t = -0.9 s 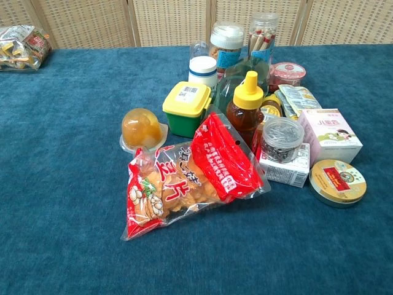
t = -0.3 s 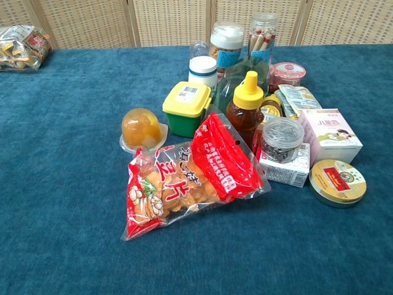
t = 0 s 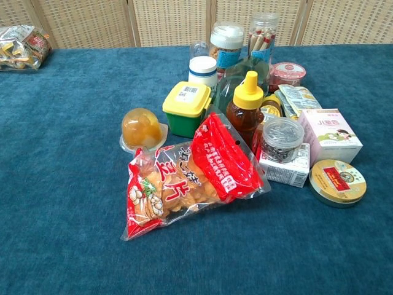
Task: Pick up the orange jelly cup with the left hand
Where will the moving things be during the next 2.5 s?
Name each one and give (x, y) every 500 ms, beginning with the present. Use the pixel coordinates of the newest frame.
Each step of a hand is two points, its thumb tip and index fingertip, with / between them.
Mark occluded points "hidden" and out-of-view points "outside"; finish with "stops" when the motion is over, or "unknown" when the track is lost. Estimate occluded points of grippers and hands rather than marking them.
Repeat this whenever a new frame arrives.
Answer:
orange jelly cup: (142, 131) (142, 131) (142, 131) (140, 132) (124, 118) (83, 65)
left robot hand: outside (7, 128)/(36, 68) (106, 145)/(133, 95) (134, 147)/(150, 114) (122, 130)/(133, 98) (80, 78)/(89, 42)

